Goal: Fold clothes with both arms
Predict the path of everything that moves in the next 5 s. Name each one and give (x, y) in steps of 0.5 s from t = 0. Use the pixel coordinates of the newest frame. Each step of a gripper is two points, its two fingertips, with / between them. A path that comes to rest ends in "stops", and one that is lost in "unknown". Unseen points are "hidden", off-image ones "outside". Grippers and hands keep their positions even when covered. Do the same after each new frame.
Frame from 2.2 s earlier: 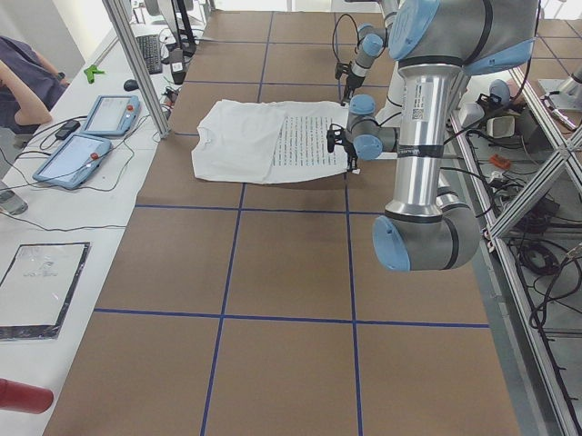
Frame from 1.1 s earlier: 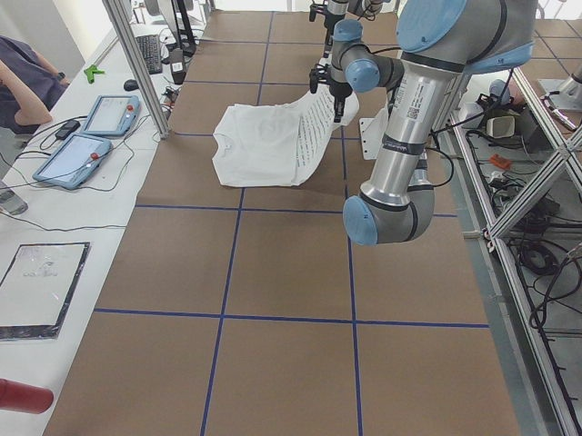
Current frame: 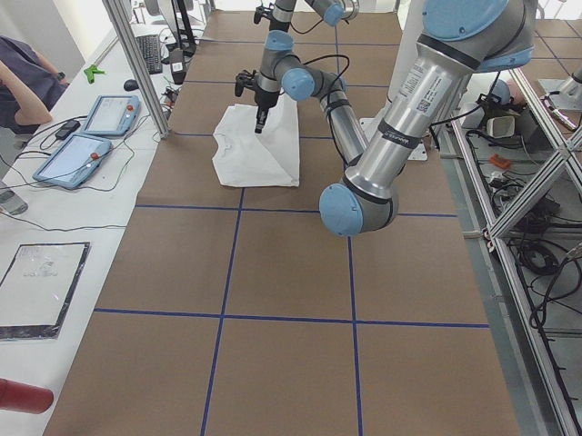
robot's left gripper: (251, 138)/(251, 138) (230, 164)/(230, 164) (226, 175)/(228, 171) (240, 184)/(246, 169) (250, 187)/(254, 172) (235, 186)/(236, 171) (210, 182)/(211, 166) (201, 176)/(203, 160) (203, 175)/(207, 158) stops
robot's right gripper: (265, 66)/(265, 65) (245, 86)/(246, 86) (241, 92)/(242, 90) (241, 95)/(245, 84) (241, 95)/(246, 83) (241, 95)/(246, 83) (242, 95)/(246, 83) (249, 104)/(253, 93) (257, 120)/(261, 107) (252, 126)/(255, 112) (246, 122)/(248, 106)

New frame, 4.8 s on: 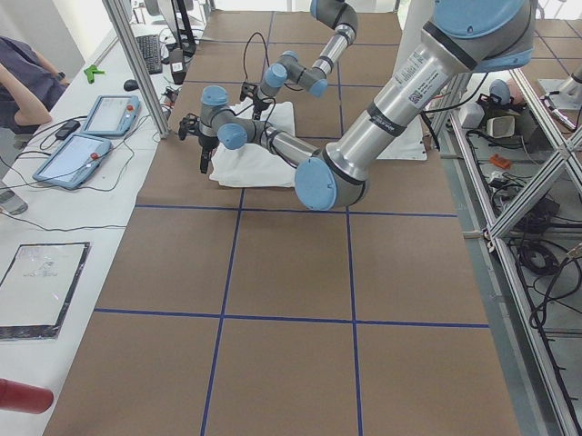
white printed T-shirt: (256, 145) (255, 144) (254, 143) (254, 143) (254, 143) (254, 143) (254, 143) (254, 143) (254, 144) (255, 144) (251, 157)
robot's left gripper: (204, 172)/(209, 156) (206, 170)/(210, 153) (209, 169)/(214, 152) (222, 167)/(227, 150) (253, 180)/(258, 162) (274, 183)/(277, 166) (280, 182)/(282, 171) (285, 185)/(286, 175) (287, 187)/(288, 178) (288, 182)/(288, 181) (266, 203)/(266, 202)
robot's right gripper: (250, 125)/(253, 110) (237, 118)/(241, 102) (219, 111)/(223, 96) (218, 109)/(222, 96) (226, 106)/(231, 94) stops

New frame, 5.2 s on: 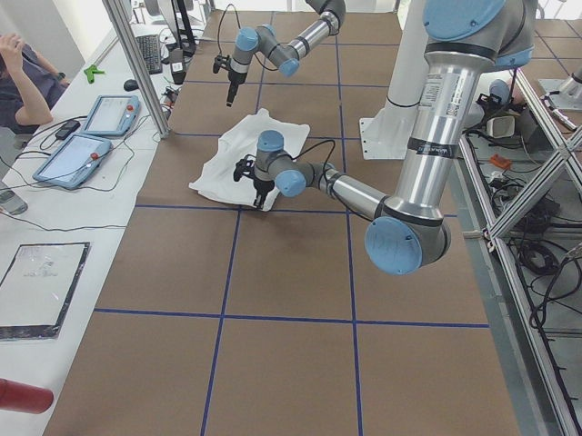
white printed T-shirt: (250, 163) (231, 178) (225, 183) (221, 187) (220, 188) (220, 188) (220, 188) (220, 188) (220, 188) (221, 185) (222, 181)
robot's left gripper: (248, 214)/(248, 213) (185, 218)/(186, 217) (176, 207)/(183, 199) (185, 207)/(196, 190) (189, 206)/(199, 188) (189, 206)/(200, 188) stops
robot's right gripper: (229, 106)/(233, 94) (230, 107)/(234, 94) (237, 116)/(243, 104) (255, 134)/(265, 125) (262, 141)/(272, 133) (267, 144)/(274, 138) (269, 145)/(275, 140) (270, 145)/(274, 141) (271, 145)/(274, 143) (269, 142)/(269, 142) (269, 126)/(269, 126)

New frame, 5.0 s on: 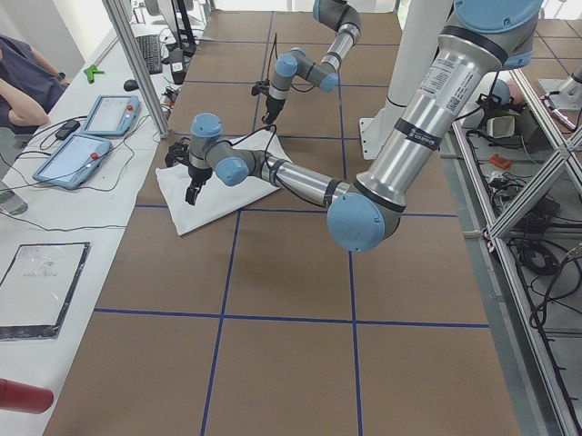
white printed T-shirt: (222, 181) (262, 151) (277, 141) stops
robot's left gripper: (193, 204)/(203, 185) (195, 204)/(205, 185) (195, 204)/(206, 185) (196, 202)/(207, 183) (198, 200)/(209, 182) (200, 200)/(210, 181) (200, 200)/(210, 181) (200, 200)/(210, 181) (200, 200)/(210, 181) (200, 200)/(210, 181) (205, 197)/(215, 178)
robot's right gripper: (270, 124)/(271, 124) (304, 99)/(304, 99) (323, 102)/(324, 102) (322, 105)/(325, 99) (294, 113)/(297, 99) (283, 130)/(286, 115) (287, 132)/(288, 126) (289, 129)/(290, 126) (291, 115)/(291, 115) (290, 111)/(290, 106) (291, 117)/(290, 103)

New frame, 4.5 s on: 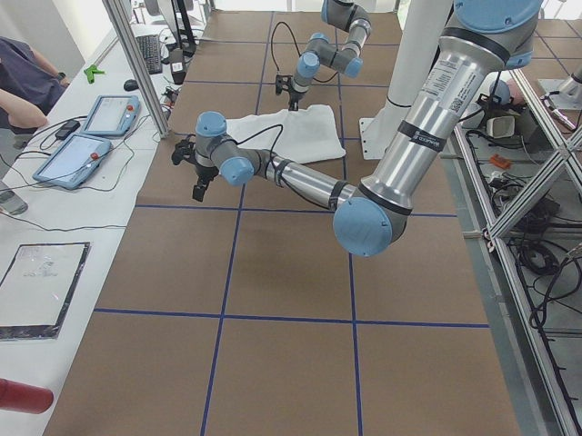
robot's left gripper: (200, 200)/(210, 181) (204, 197)/(215, 178) (253, 184)/(259, 164) (306, 172)/(304, 152) (334, 163)/(330, 146) (339, 159)/(335, 145) (339, 159)/(335, 146) (339, 159)/(335, 146) (338, 157)/(335, 149) (336, 151)/(336, 151) (335, 151)/(335, 150)
robot's right gripper: (291, 110)/(290, 106) (290, 117)/(290, 103) (294, 108)/(294, 97) (293, 106)/(293, 95) (293, 105)/(293, 95) (293, 106)/(293, 95) (293, 106)/(293, 95) (293, 106)/(293, 95) (293, 106)/(293, 95) (294, 105)/(294, 94) (304, 101)/(310, 93)

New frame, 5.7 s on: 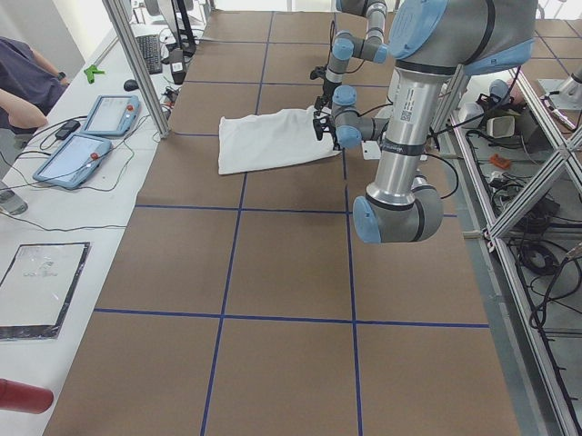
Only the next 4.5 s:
white printed T-shirt: (278, 141) (278, 141) (278, 141) (278, 141) (287, 137) (295, 134) (299, 133) (291, 138) (282, 142) (272, 142)
robot's left gripper: (335, 150)/(335, 149) (335, 149)/(335, 149) (335, 148)/(335, 148) (335, 148)/(335, 147) (338, 139)/(337, 139) (350, 121)/(350, 120) (331, 122)/(331, 122) (291, 133)/(291, 132) (267, 153)/(267, 153) (255, 153)/(255, 152)
robot's right gripper: (318, 116)/(329, 109) (318, 119)/(329, 112) (318, 119)/(327, 115) (321, 118)/(322, 117) (322, 112)/(323, 111) (340, 89)/(342, 88) (329, 85)/(331, 84) (293, 99)/(295, 99) (274, 115)/(276, 115) (264, 113)/(266, 112)

